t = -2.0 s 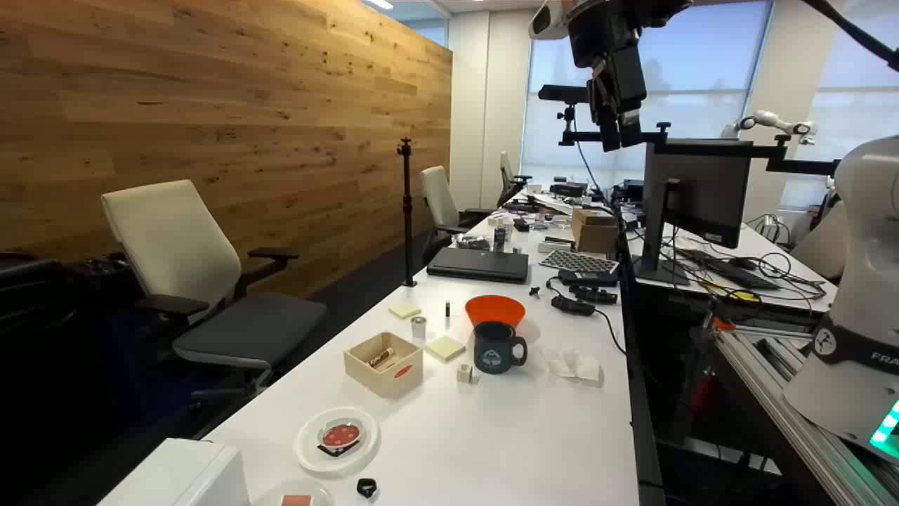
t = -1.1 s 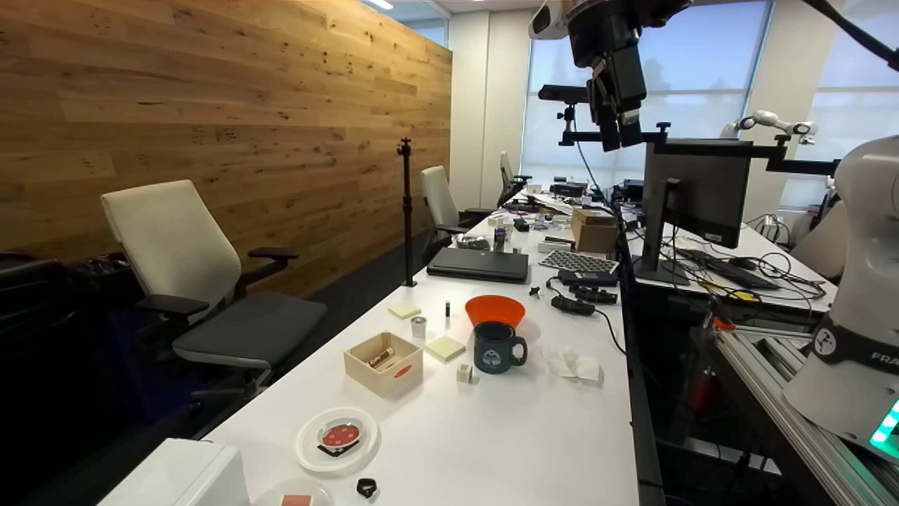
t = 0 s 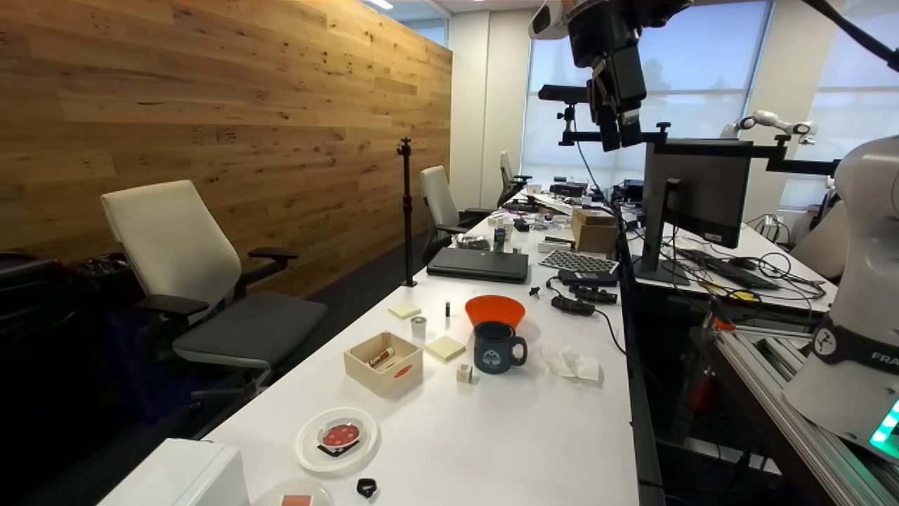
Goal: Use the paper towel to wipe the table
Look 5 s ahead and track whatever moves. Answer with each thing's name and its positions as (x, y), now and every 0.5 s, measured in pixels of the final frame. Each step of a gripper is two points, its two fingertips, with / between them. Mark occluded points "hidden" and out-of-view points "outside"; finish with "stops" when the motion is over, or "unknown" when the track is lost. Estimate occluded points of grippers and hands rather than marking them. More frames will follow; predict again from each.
gripper: (612, 150)/(629, 147) (612, 150)/(629, 147) (612, 150)/(629, 147) (611, 150)/(629, 147) (611, 150)/(628, 147) (603, 165)/(599, 169) (577, 206)/(554, 213) (557, 213)/(524, 214) (553, 227)/(518, 228) (550, 231)/(515, 232) (563, 287)/(521, 291)

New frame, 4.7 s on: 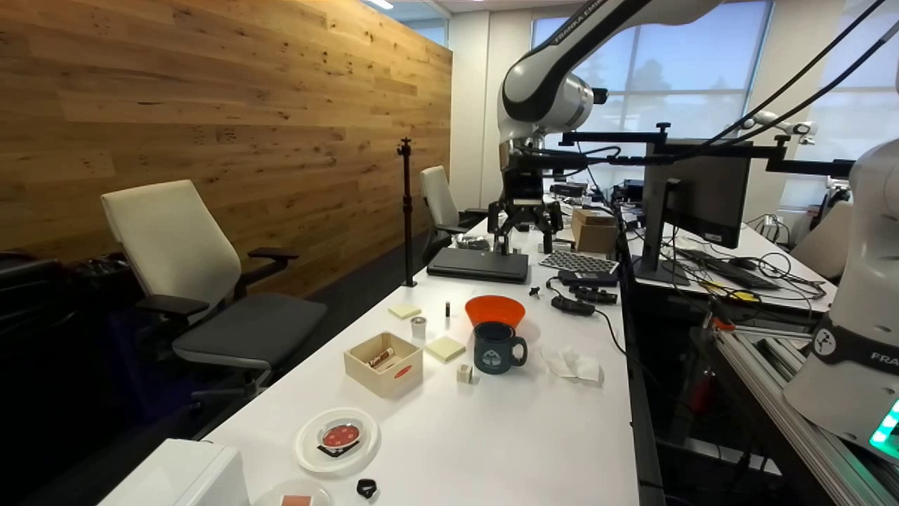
white paper towel: (569, 364) (569, 364) (569, 364) (569, 364) (569, 364) (569, 364) (568, 364) (559, 365) (549, 365) (542, 373) (533, 388)
crumpled white paper towel: (575, 368) (575, 368) (575, 368) (575, 368) (575, 368) (575, 368) (572, 367) (562, 368) (554, 368) (548, 376) (540, 392)
gripper: (547, 255)/(508, 258) (584, 305)/(542, 309) (596, 317)/(556, 319) (588, 323)/(549, 323) (568, 325)/(536, 316) (569, 339)/(542, 327) (580, 363)/(555, 349) (567, 373)/(549, 363) (549, 367)/(544, 364) (546, 374)/(546, 374) (540, 391)/(539, 390)

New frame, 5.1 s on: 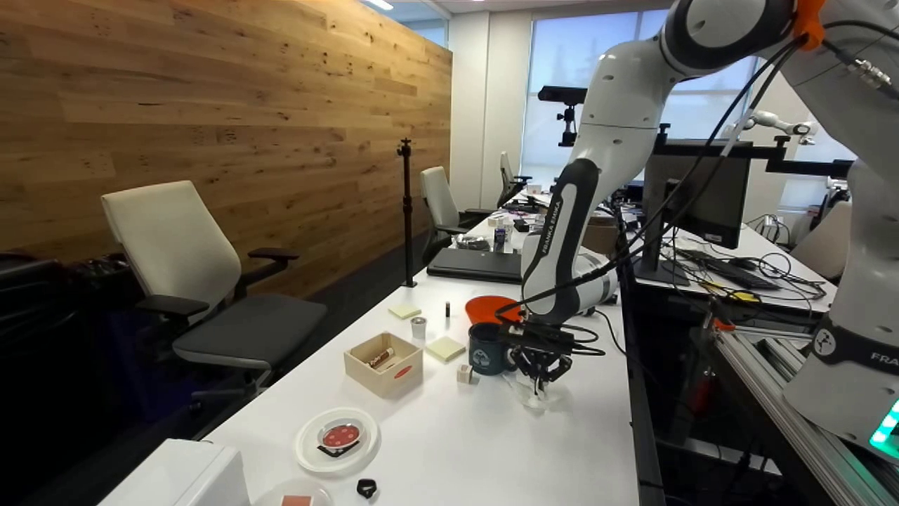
white paper towel: (531, 392) (510, 366) (489, 340) (477, 307) (500, 279) (529, 283) (517, 292) (502, 304) (490, 309) (482, 305) (474, 301)
gripper: (539, 393)/(538, 393) (522, 387)/(521, 387) (505, 344)/(504, 344) (482, 318)/(482, 318) (517, 281)/(516, 281) (542, 292)/(542, 292) (528, 298)/(527, 297) (515, 308)/(515, 308) (516, 329)/(516, 330) (530, 334)/(530, 335) (495, 311)/(495, 312)

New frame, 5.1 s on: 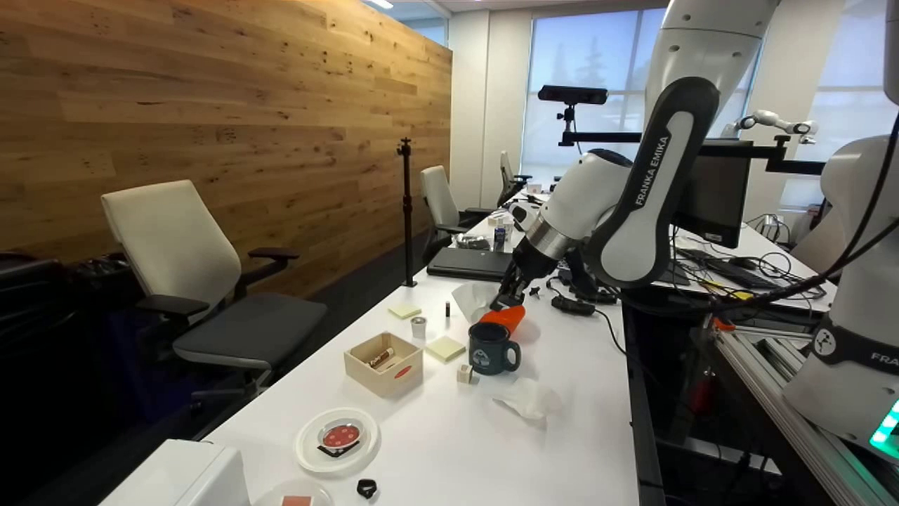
white paper towel: (473, 301) (485, 315) (494, 324) (499, 326) (501, 327) (483, 321) (458, 320) (435, 334) (411, 347) (398, 358) (395, 357)
gripper: (493, 309)/(493, 310) (496, 316)/(496, 316) (515, 327)/(515, 328) (522, 329)/(521, 330) (522, 331)/(522, 331) (520, 331)/(520, 331) (456, 305)/(456, 306) (392, 300)/(392, 300) (401, 344)/(402, 345) (423, 351)/(424, 351) (417, 350)/(418, 350)

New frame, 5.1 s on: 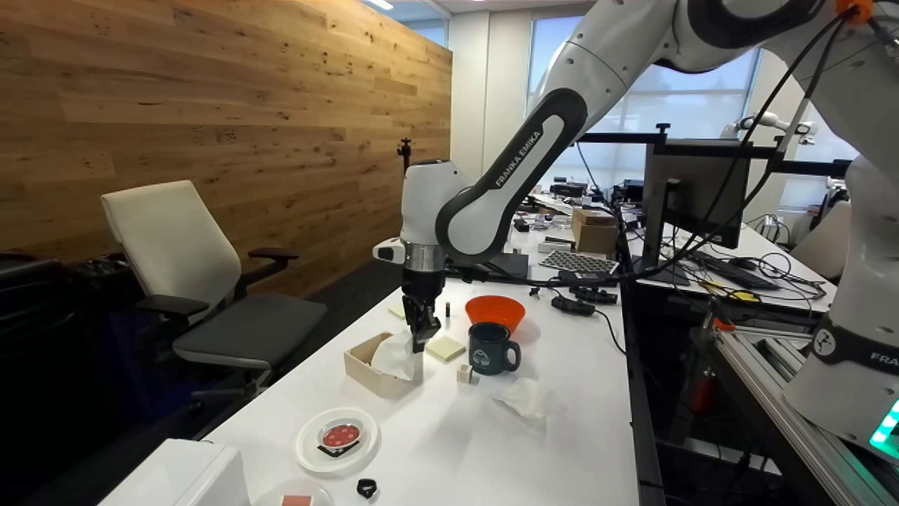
white paper towel: (395, 357) (393, 357) (402, 390) (410, 413) (414, 422) (409, 455) (414, 448) (425, 411) (408, 456) (417, 417) (412, 425)
gripper: (417, 350)/(418, 350) (417, 350)/(417, 350) (419, 377)/(419, 377) (434, 408)/(434, 409) (434, 409)/(434, 409) (426, 447)/(427, 447) (430, 440)/(430, 441) (444, 402)/(444, 402) (425, 445)/(426, 446) (429, 409)/(430, 410) (436, 395)/(437, 396)

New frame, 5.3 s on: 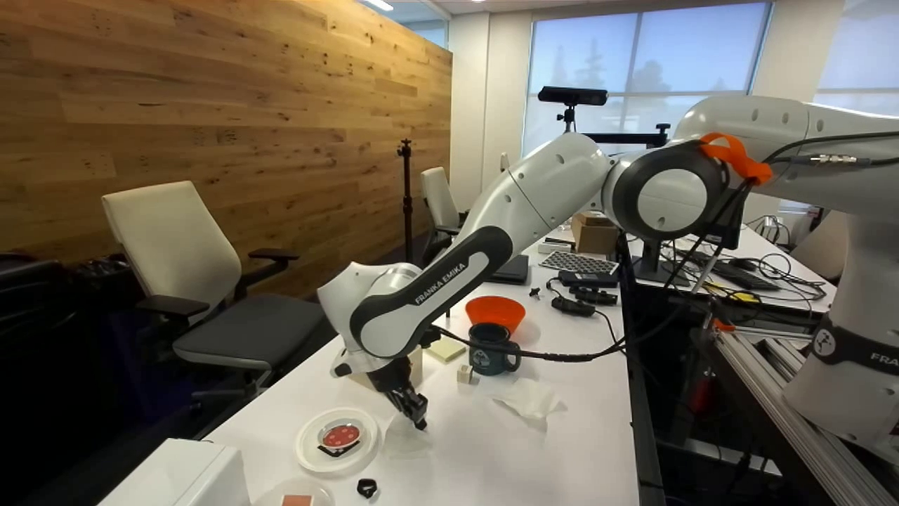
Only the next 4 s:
white paper towel: (406, 437) (404, 441) (409, 420) (385, 397) (365, 368) (369, 356) stops
gripper: (422, 425)/(422, 425) (419, 429)/(420, 429) (427, 408)/(428, 409) (387, 387)/(387, 388) (383, 361)/(383, 361) (386, 343)/(386, 344) (366, 320)/(366, 332) (368, 311)/(365, 329) (371, 269)/(363, 285)

